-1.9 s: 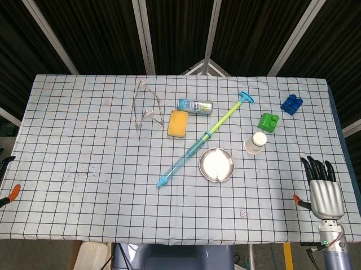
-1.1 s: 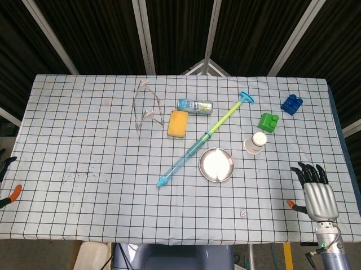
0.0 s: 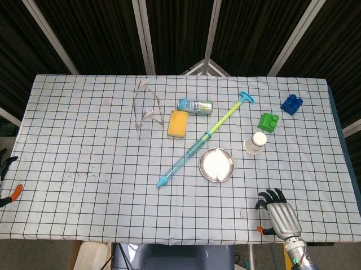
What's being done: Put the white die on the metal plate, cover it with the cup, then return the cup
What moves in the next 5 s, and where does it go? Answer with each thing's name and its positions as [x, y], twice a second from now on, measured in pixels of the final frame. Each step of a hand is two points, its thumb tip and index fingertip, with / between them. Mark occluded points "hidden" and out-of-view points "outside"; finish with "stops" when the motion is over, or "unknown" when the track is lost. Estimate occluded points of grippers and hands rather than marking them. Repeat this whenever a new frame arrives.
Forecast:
white die: [244, 214] [244, 214] [244, 214] [244, 214] [244, 214] [244, 214] [244, 213] [244, 212] [244, 212] [246, 208] [240, 192]
right robot hand: [258, 228]/[256, 208] [252, 226]/[250, 207] [249, 224]/[248, 207] [245, 223]/[244, 207] [242, 221]/[241, 206] [242, 218]/[243, 207] [243, 216]/[244, 207] [244, 215]/[245, 208] [244, 215]/[245, 208] [245, 212]/[247, 205] [240, 196]/[241, 189]

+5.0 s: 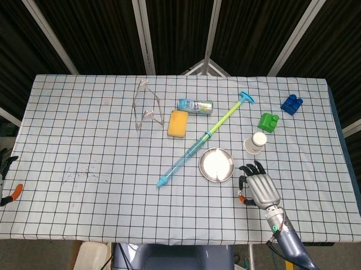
white die: [240, 192] [221, 182] [217, 173] [215, 166] [217, 164] [218, 164] [218, 164] [218, 164] [218, 164] [218, 164] hidden
white paper cup: [256, 143] [256, 143] [256, 143] [256, 143] [256, 143] [256, 143] [256, 143] [256, 143] [256, 144] [249, 145] [227, 158]
right robot hand: [240, 196]/[241, 189] [222, 186]/[221, 178] [217, 177]/[218, 170] [216, 170]/[216, 162] [220, 169]/[214, 145] [232, 153]/[227, 122] [251, 148]/[250, 120] [256, 151]/[255, 125] [257, 150]/[257, 131] [252, 150]/[251, 133] [231, 163]/[227, 146]

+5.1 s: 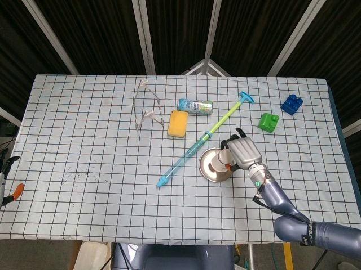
white paper cup: [222, 160] [215, 161] [218, 160] [218, 159] [221, 170] [209, 169] [214, 158] [217, 170] [209, 168] [212, 157] [224, 160]
right robot hand: [227, 165]/[222, 148] [220, 167]/[215, 149] [223, 165]/[218, 148] [221, 165]/[217, 148] [225, 176]/[219, 160] [213, 175]/[206, 159] [218, 164]/[213, 148] [222, 177]/[216, 161] [212, 175]/[206, 160] [215, 164]/[210, 148] [228, 167]/[223, 151]

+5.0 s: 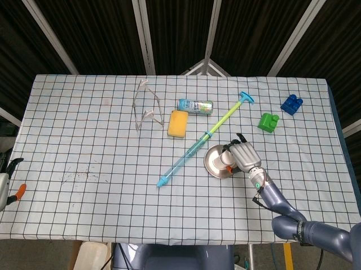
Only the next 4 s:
white paper cup: [224, 160] [209, 167] [209, 162] [228, 149] [249, 142] [259, 143] [258, 145] [259, 148] [259, 148]
round metal plate: [221, 161] [210, 167] stops
right robot hand: [228, 167]/[223, 151] [212, 174]/[206, 159] [212, 169]/[206, 154] [231, 156]/[226, 141] [251, 149]/[249, 133] [260, 150]/[259, 134] [259, 152]/[257, 136] [260, 161]/[256, 128] [273, 183]/[272, 144]

